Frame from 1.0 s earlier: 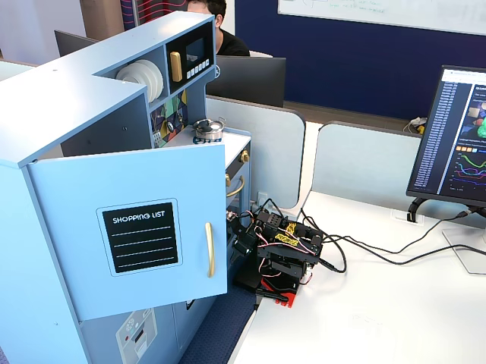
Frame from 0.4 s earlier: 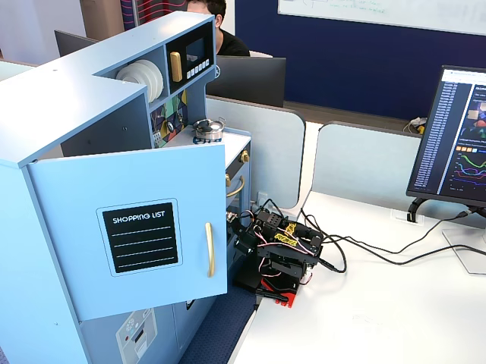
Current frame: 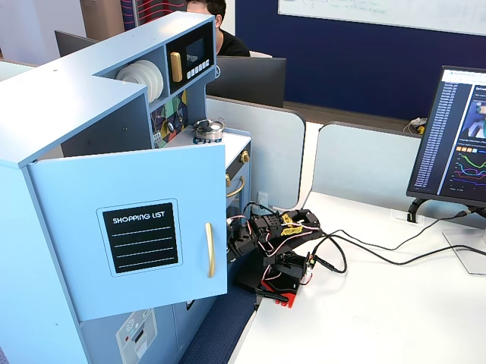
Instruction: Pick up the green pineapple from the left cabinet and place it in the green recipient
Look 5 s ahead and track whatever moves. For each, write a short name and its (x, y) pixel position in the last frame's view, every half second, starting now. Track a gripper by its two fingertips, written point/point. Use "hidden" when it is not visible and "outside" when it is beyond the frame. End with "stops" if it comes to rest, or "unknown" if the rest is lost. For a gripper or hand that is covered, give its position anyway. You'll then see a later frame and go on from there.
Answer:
black robot gripper: (196, 262)/(197, 253) (176, 241)/(181, 224) (156, 238)/(161, 221) (148, 238)/(152, 223) (141, 236)/(144, 224) (145, 230)/(148, 220) (170, 208)/(174, 198) (165, 179)/(170, 171) (159, 151)/(166, 144) (153, 153)/(156, 142) (161, 158)/(166, 148)

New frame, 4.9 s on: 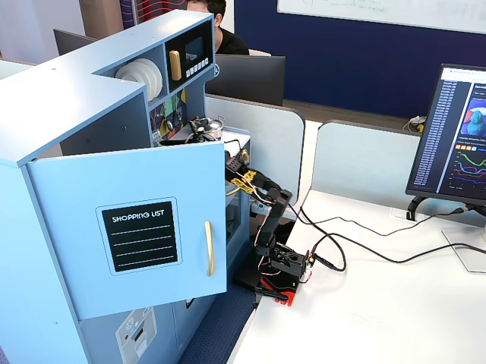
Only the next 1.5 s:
black robot gripper: (155, 151)/(160, 142) (187, 185)/(191, 175) (196, 225)/(199, 219) (201, 248)/(203, 244)

